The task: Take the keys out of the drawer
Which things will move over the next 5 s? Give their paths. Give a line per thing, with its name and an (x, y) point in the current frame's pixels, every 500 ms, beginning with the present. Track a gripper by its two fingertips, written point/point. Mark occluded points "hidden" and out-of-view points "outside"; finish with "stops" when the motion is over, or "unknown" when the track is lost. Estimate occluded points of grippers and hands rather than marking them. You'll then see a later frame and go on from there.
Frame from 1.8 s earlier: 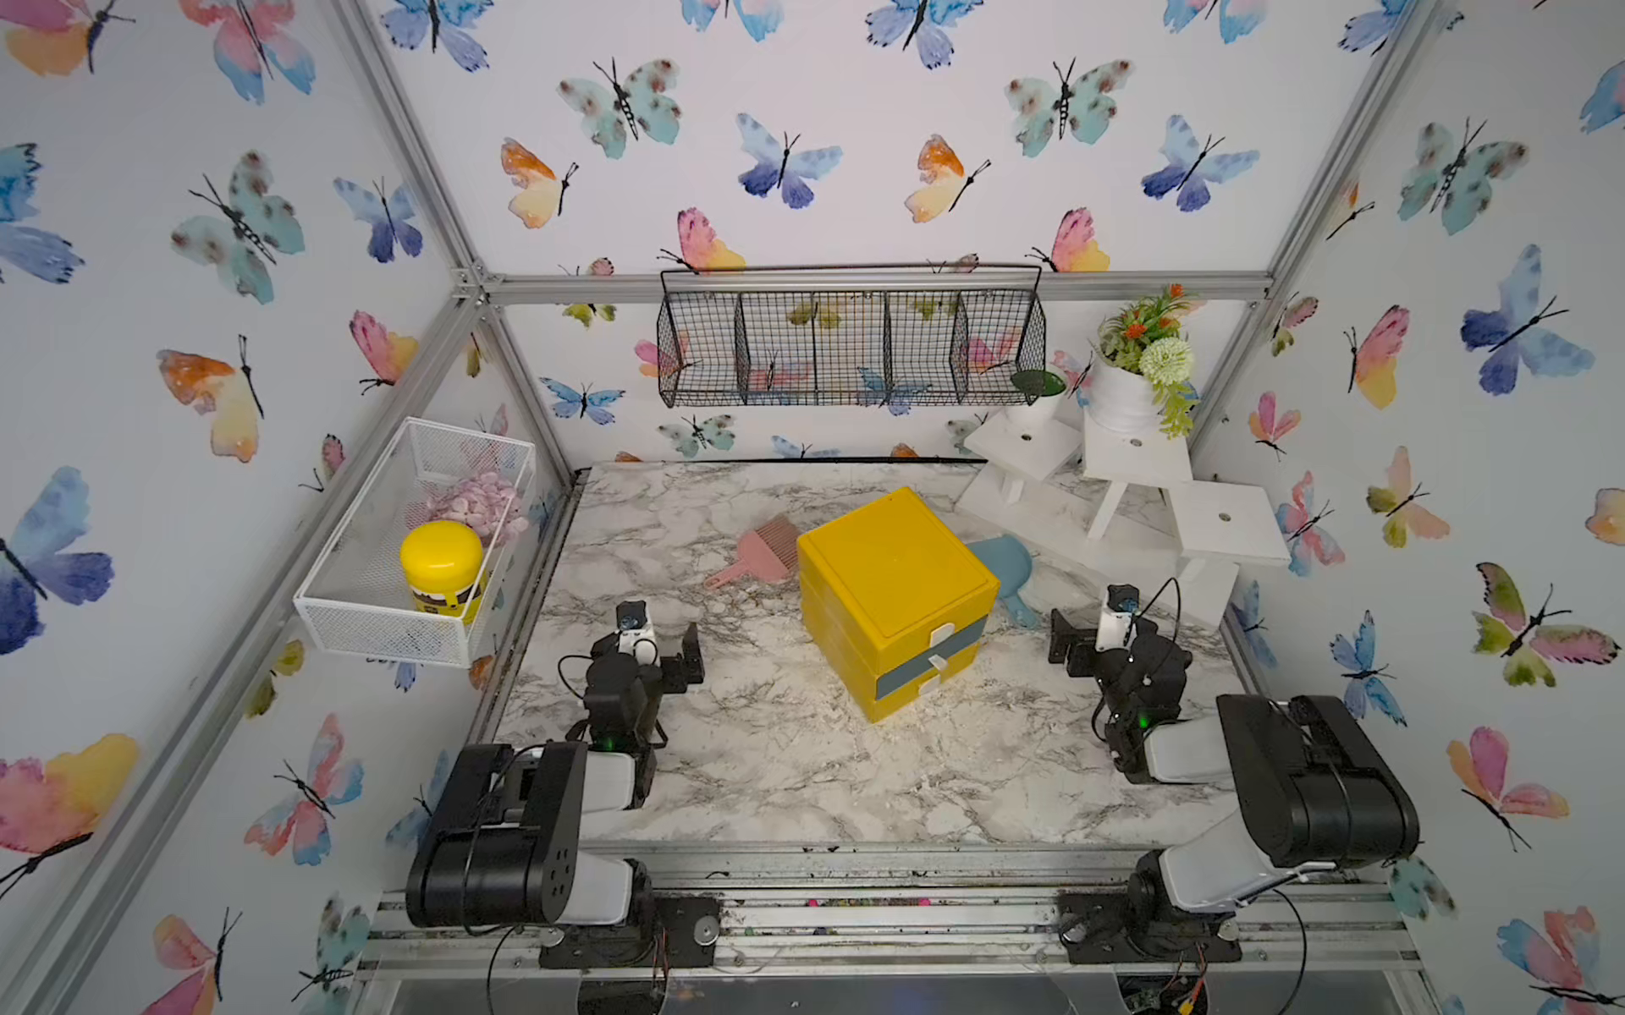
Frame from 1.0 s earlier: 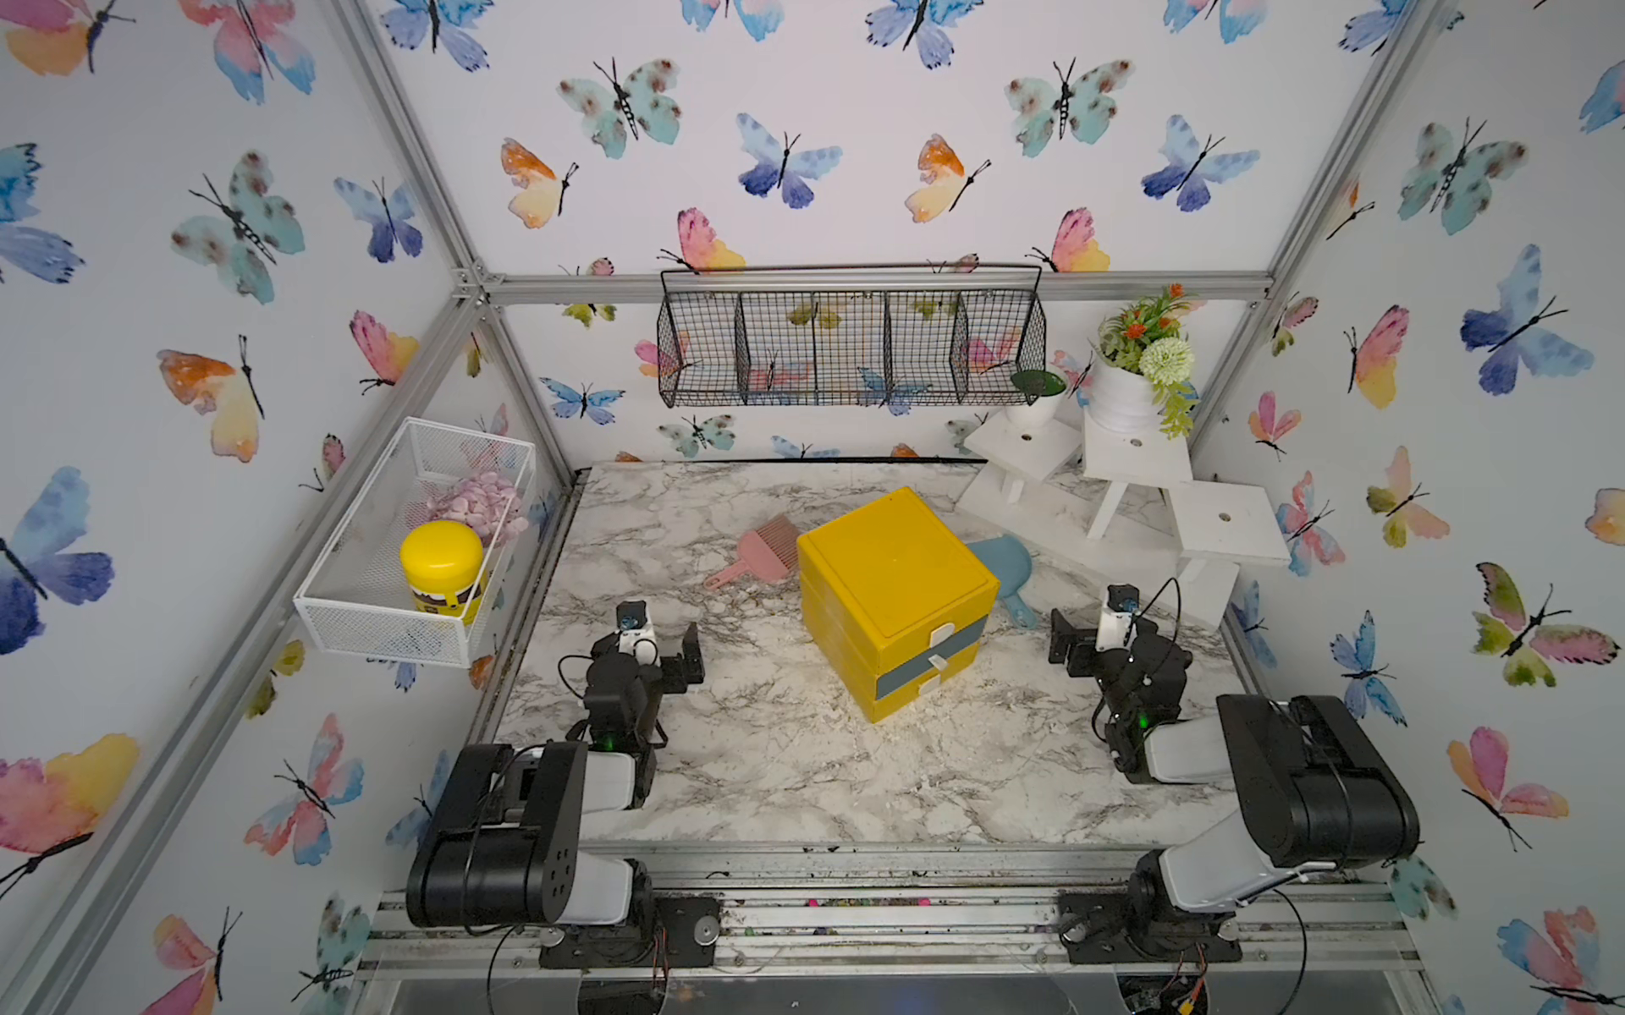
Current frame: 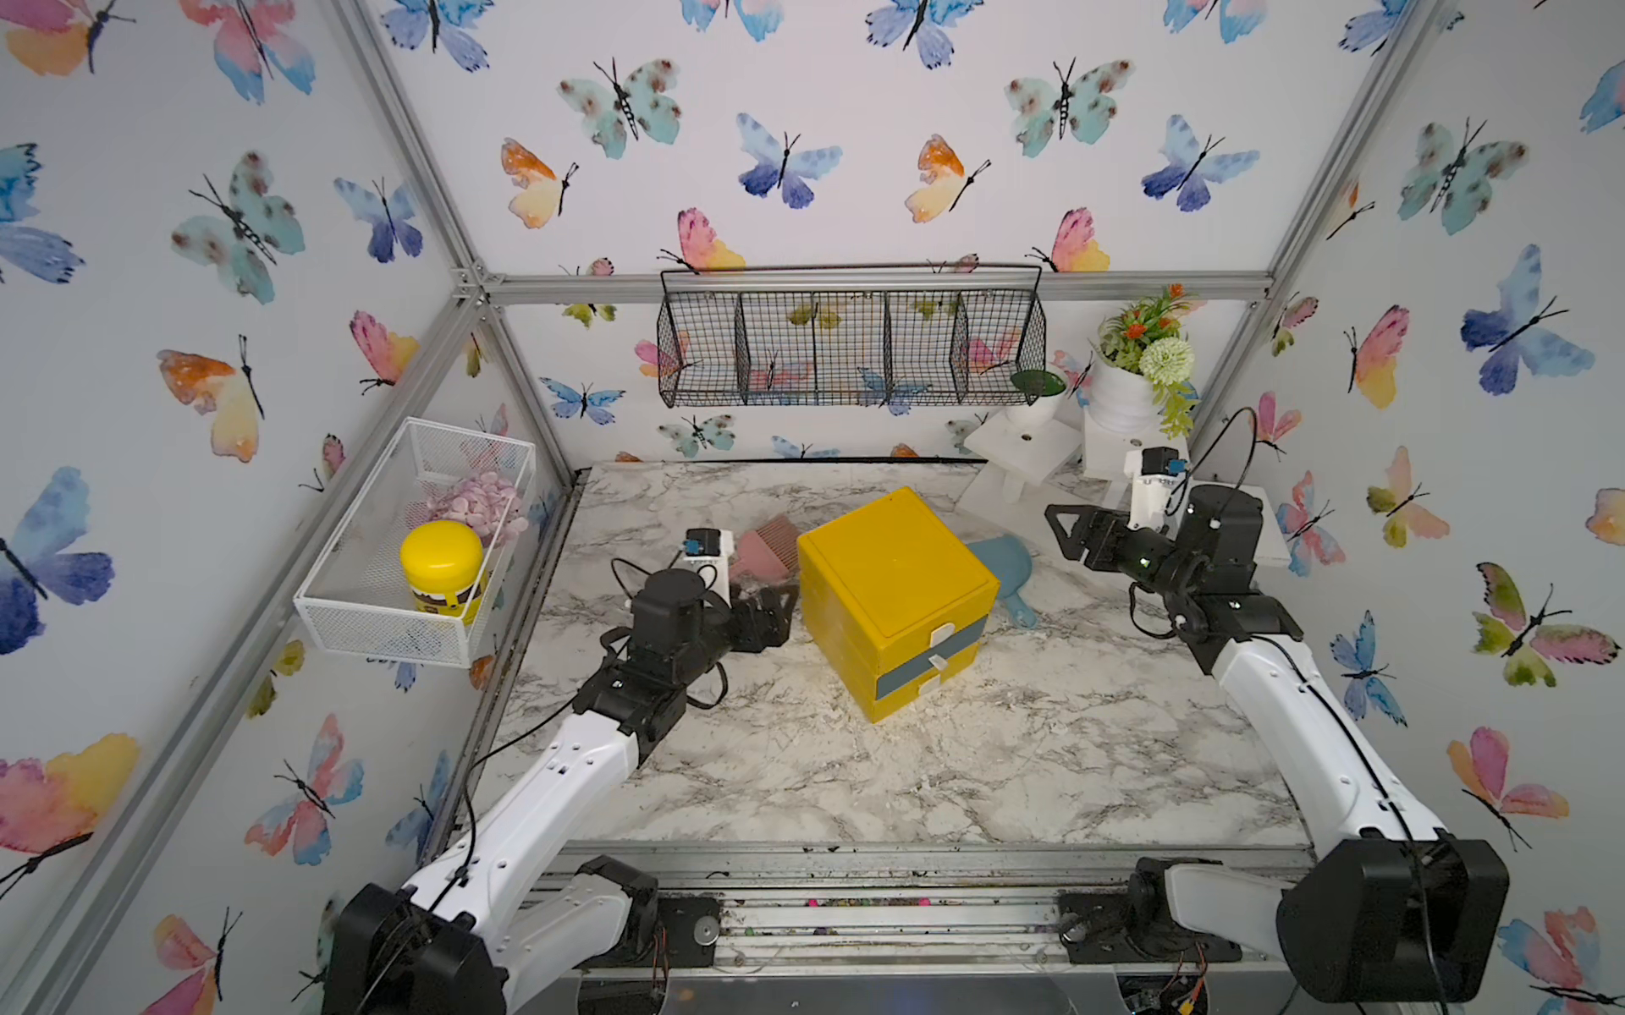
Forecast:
yellow drawer cabinet: (894, 604) (894, 604) (878, 609) (869, 613) (866, 618) (854, 623) (849, 624) stops
yellow drawer: (899, 586) (899, 586) (883, 595) (874, 601) (870, 607) (854, 613) (849, 614) stops
robot's left gripper: (734, 588)/(789, 587) (795, 589)/(847, 596) (762, 595)/(818, 599) (722, 613)/(780, 610) (728, 599)/(789, 606) (726, 597)/(784, 624) (737, 611)/(784, 655) (751, 616)/(790, 666) (772, 634)/(800, 685) (823, 690)/(835, 734) (830, 671)/(847, 716)
robot's right gripper: (1045, 511)/(1082, 516) (978, 549)/(1008, 559) (917, 573)/(949, 580) (921, 588)/(952, 593) (921, 597)/(950, 604) (898, 626)/(927, 632) (892, 620)/(921, 626) (891, 626)/(920, 632) (884, 650)/(914, 657) (893, 640)/(928, 646) (905, 628)/(944, 633)

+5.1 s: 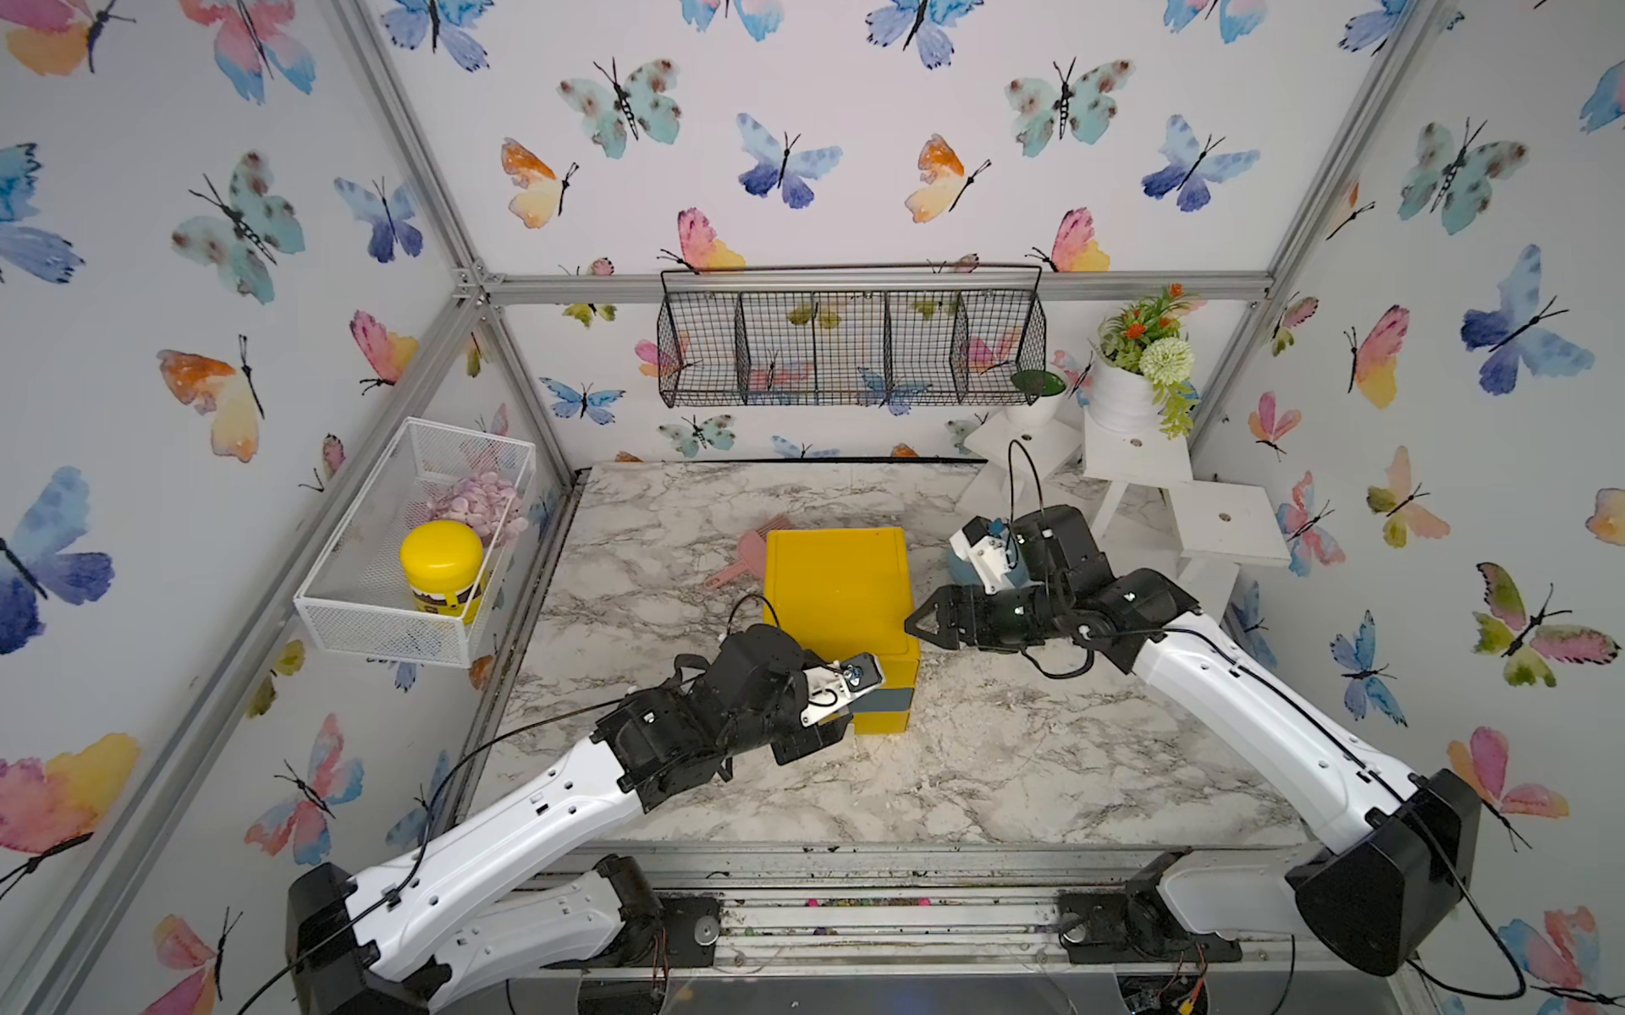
yellow drawer: (838, 619) (838, 619) (838, 629) (839, 646) (840, 662) (840, 675) (840, 688) (840, 702) (843, 712) stops
robot's left gripper: (832, 672)/(849, 717) (835, 669)/(853, 714) (841, 694)/(857, 740) (838, 722)/(854, 774) (845, 695)/(863, 754) (842, 693)/(860, 752) (842, 729)/(854, 789) (843, 750)/(851, 812) (845, 762)/(853, 822) (839, 769)/(847, 829) (844, 737)/(857, 809)
robot's right gripper: (906, 628)/(945, 632) (906, 627)/(945, 632) (904, 618)/(942, 620) (901, 618)/(938, 619) (902, 614)/(940, 615) (899, 601)/(937, 601) (897, 595)/(935, 594) (897, 601)/(935, 600) (897, 601)/(934, 599) (897, 602)/(934, 600) (903, 579)/(935, 575)

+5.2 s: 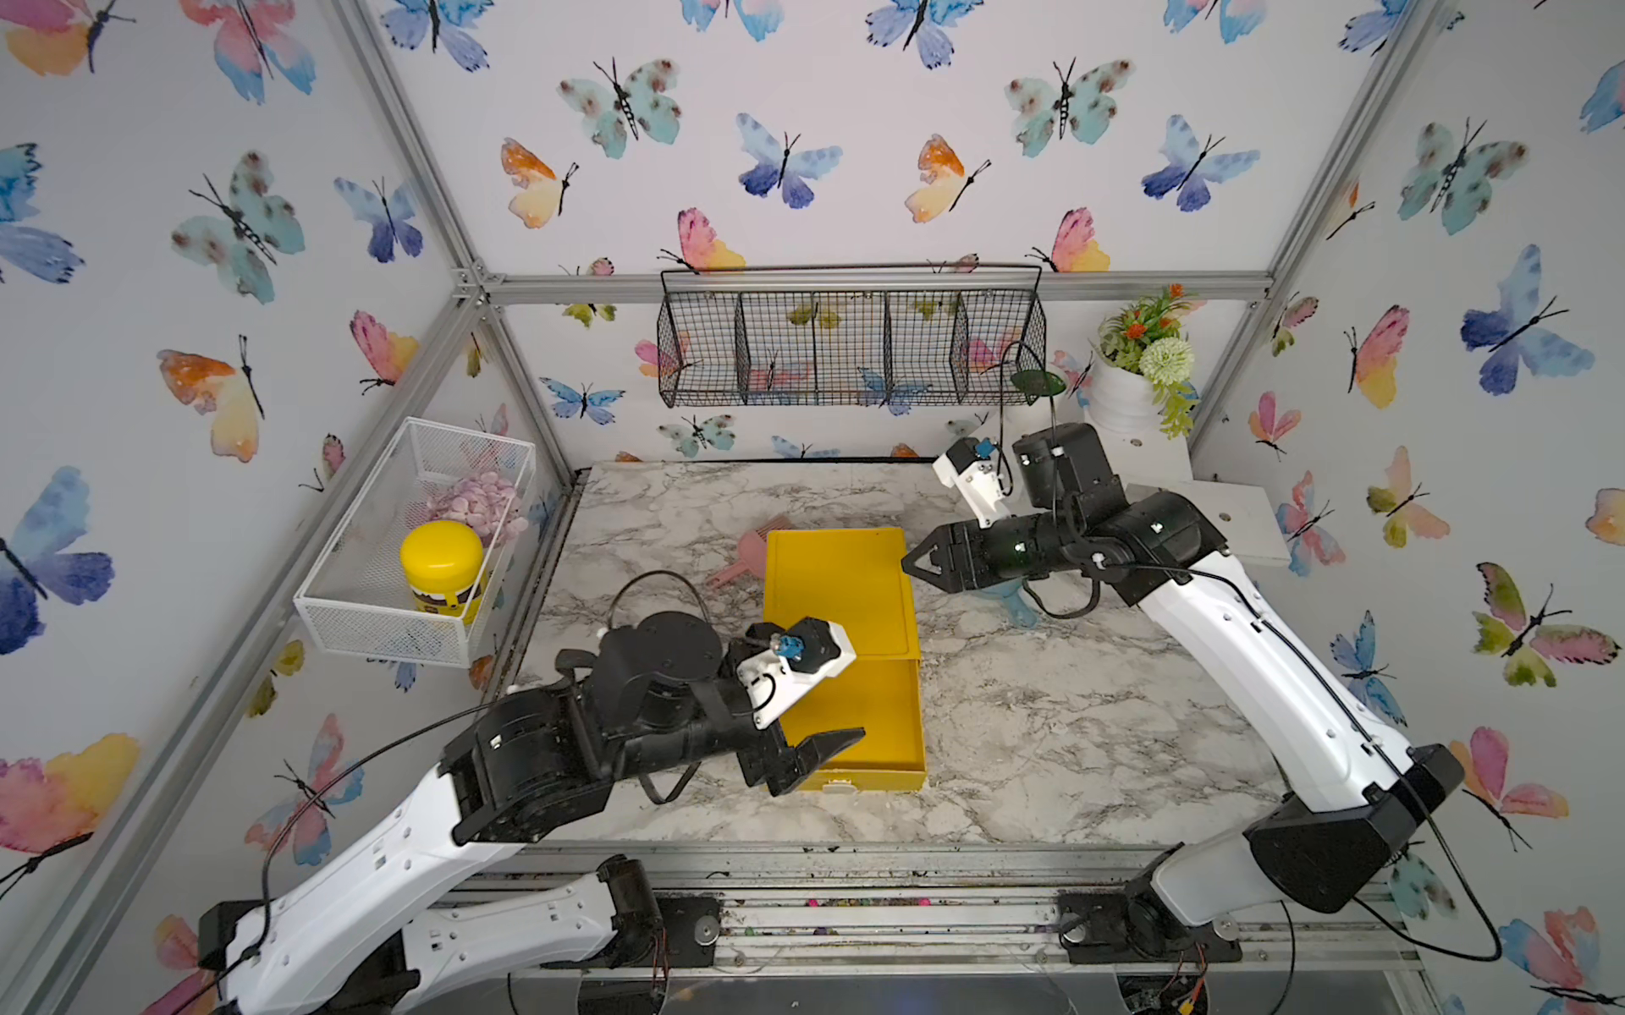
key with green tag: hidden hidden (782, 683) (782, 683) hidden hidden hidden hidden (800, 710) hidden hidden
robot's left gripper: (826, 655)/(860, 733) (683, 564)/(740, 560) (673, 633)/(721, 605) (681, 647)/(726, 616) (681, 647)/(726, 615) (682, 652)/(726, 619) (684, 638)/(727, 609) stops
robot's right gripper: (902, 567)/(929, 561) (841, 642)/(853, 625) (797, 685)/(803, 670) (781, 690)/(787, 673) (780, 702)/(786, 683) (801, 724)/(806, 705) (806, 715)/(813, 694) (791, 713)/(797, 691) (805, 719)/(812, 693) (785, 699)/(795, 673) (780, 696)/(790, 672)

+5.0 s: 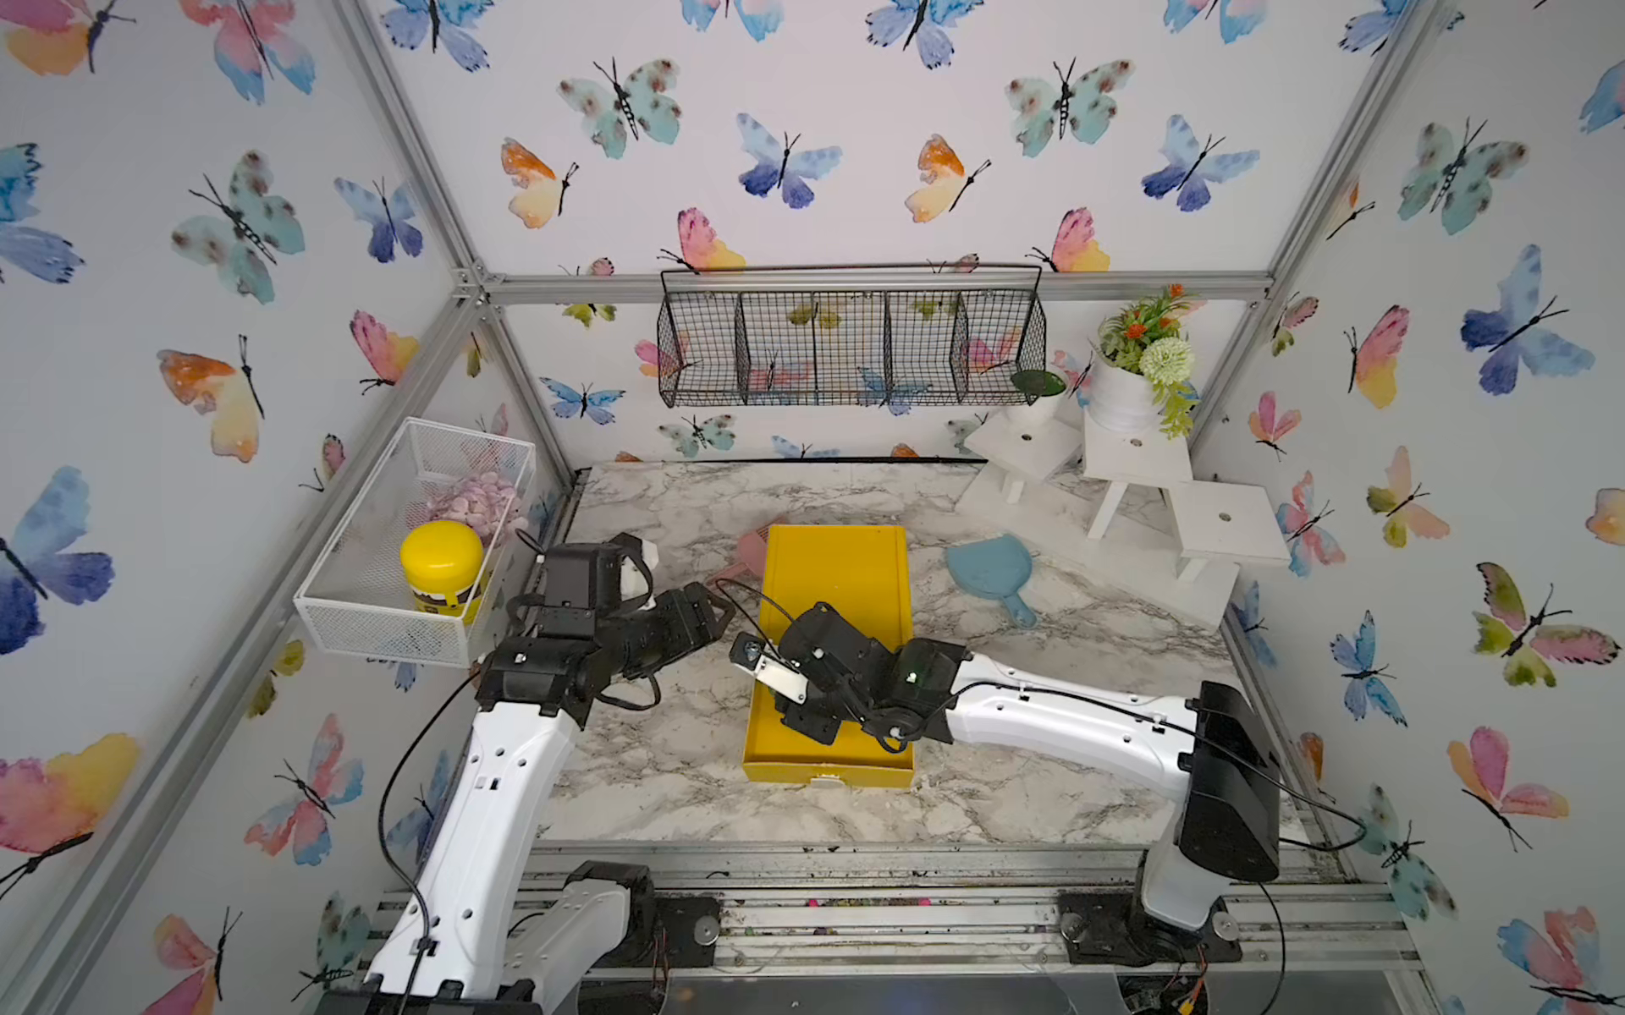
robot's left gripper: (687, 632)/(731, 608) (686, 628)/(731, 605) (689, 628)/(734, 606) (689, 624)/(735, 603) (689, 624)/(735, 603) (689, 624)/(735, 603) (690, 624)/(736, 603) (690, 624)/(736, 603) (689, 581)/(735, 567) (803, 563)/(851, 604) (926, 641)/(944, 719)
robot's right gripper: (780, 696)/(790, 672) (791, 699)/(800, 678) (780, 689)/(792, 665) (769, 695)/(780, 672) (761, 685)/(770, 669) (765, 684)/(771, 673) (767, 681)/(770, 675) (770, 666)/(771, 665) (788, 653)/(789, 651) (899, 612)/(901, 611) (1008, 623)/(1009, 622)

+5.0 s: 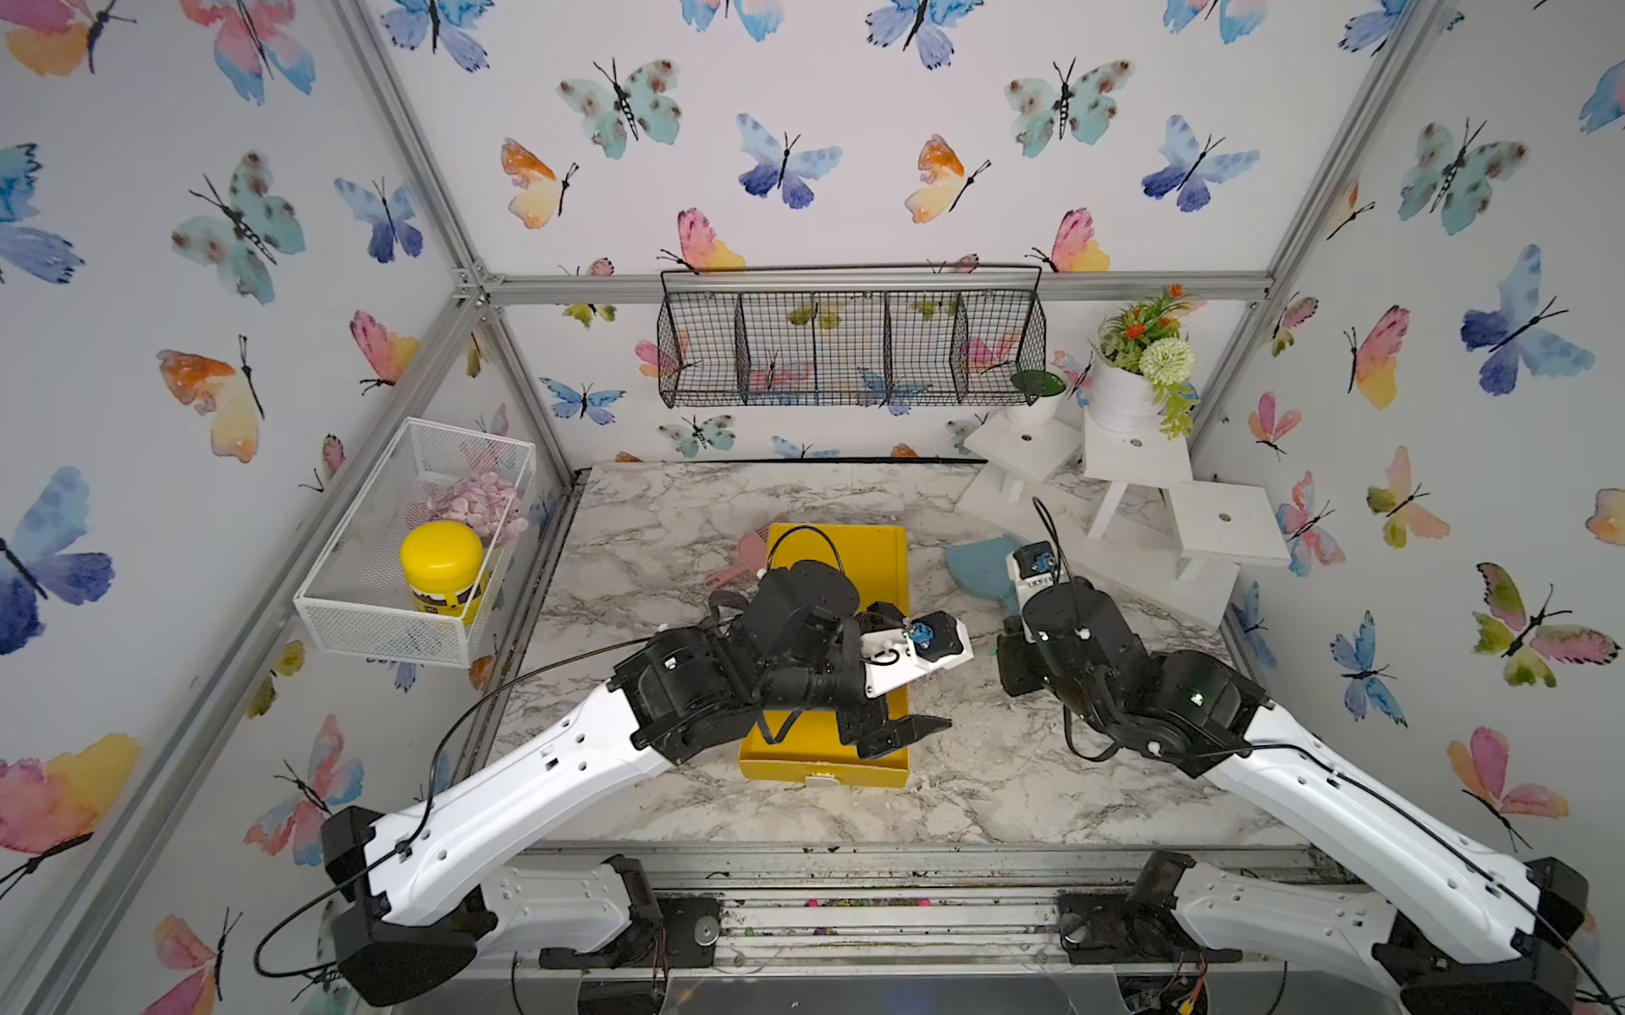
robot's left gripper: (926, 641)/(944, 720) (938, 651)/(950, 733) (911, 633)/(935, 716) (751, 529)/(809, 566) (702, 588)/(759, 595) (691, 631)/(748, 630) (652, 650)/(712, 644) (637, 648)/(699, 638) (639, 644)/(700, 633) (643, 634)/(704, 624) (645, 621)/(706, 611)
robot's right gripper: (1008, 623)/(1010, 622) (1009, 699)/(1010, 699) (985, 655)/(1010, 659) (915, 537)/(934, 525) (817, 629)/(822, 612) (793, 684)/(793, 676) (785, 676)/(786, 671) (781, 682)/(782, 677) (786, 702)/(786, 698) (772, 680)/(772, 677) (789, 701)/(789, 698)

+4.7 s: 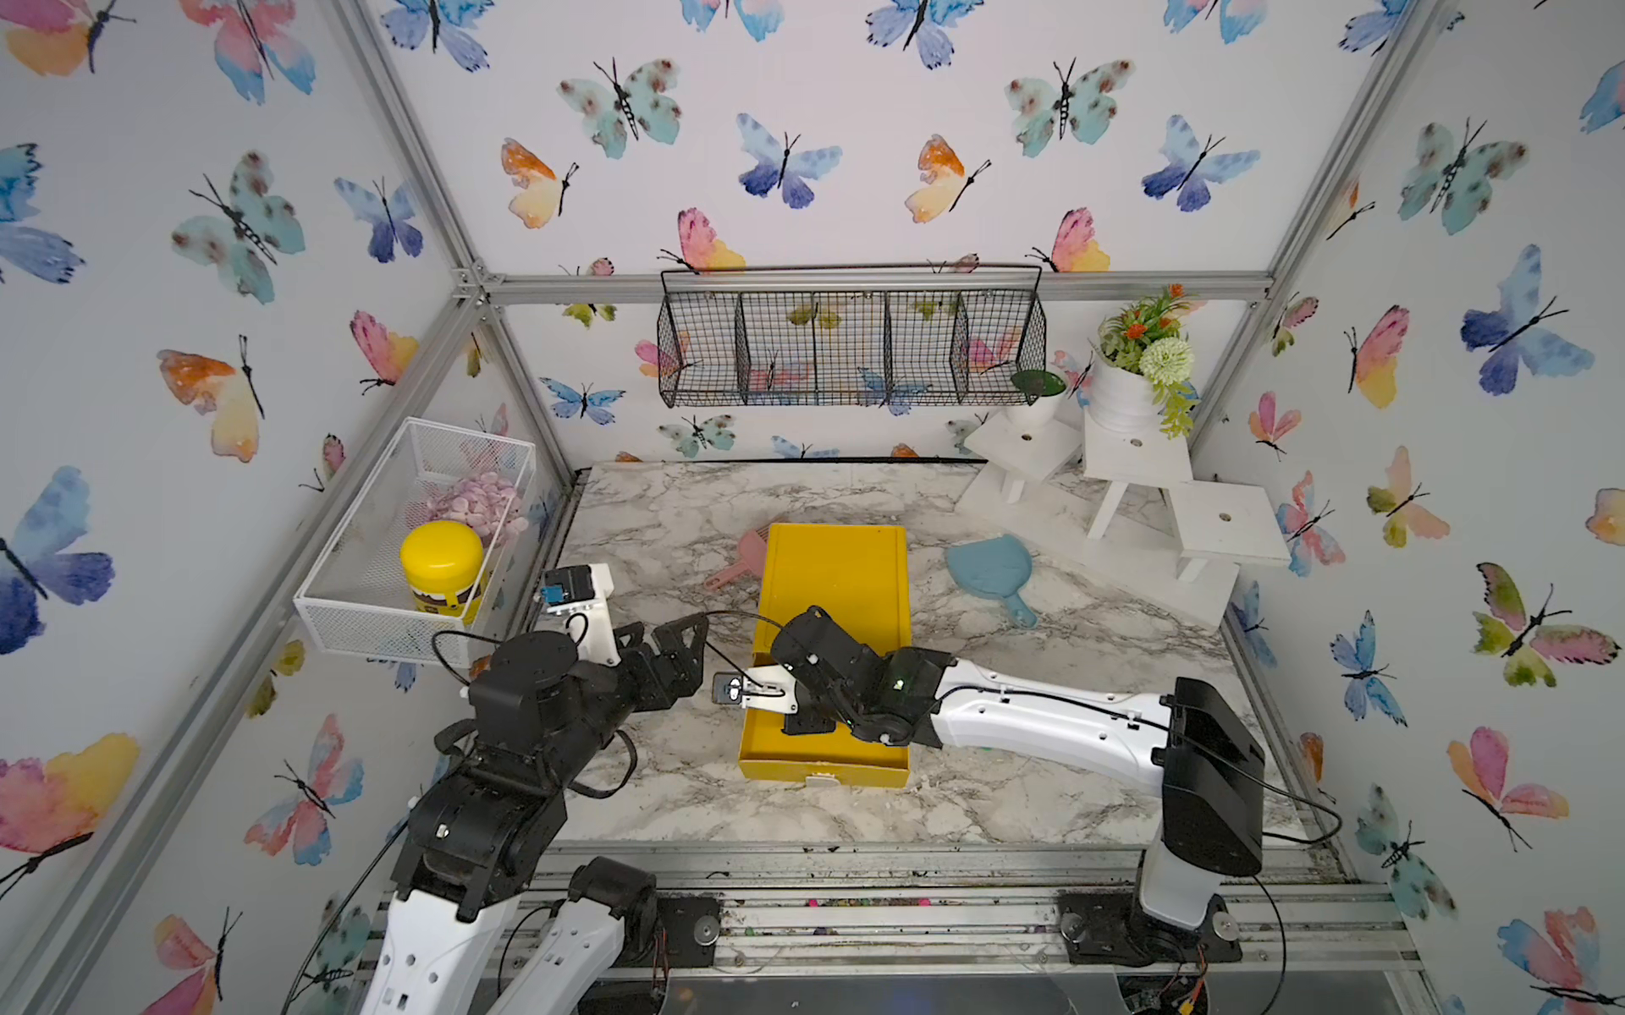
key with green tag: hidden hidden (812, 708) (812, 708) (812, 708) hidden hidden hidden (805, 639) hidden hidden
robot's left gripper: (644, 627)/(705, 617) (649, 617)/(709, 607) (655, 609)/(716, 601) (665, 606)/(725, 604) (677, 607)/(738, 613) (682, 607)/(743, 615) (683, 607)/(744, 614) (686, 596)/(746, 605) (685, 577)/(747, 595) (705, 555)/(763, 588) (826, 600)/(862, 665)
robot's right gripper: (771, 680)/(771, 677) (802, 717)/(802, 714) (798, 697)/(800, 679) (806, 690)/(811, 663) (805, 700)/(810, 673) (811, 694)/(815, 676) (812, 687)/(814, 683) (811, 671)/(811, 669) (798, 626)/(799, 624) (839, 580)/(840, 578) (979, 584)/(981, 583)

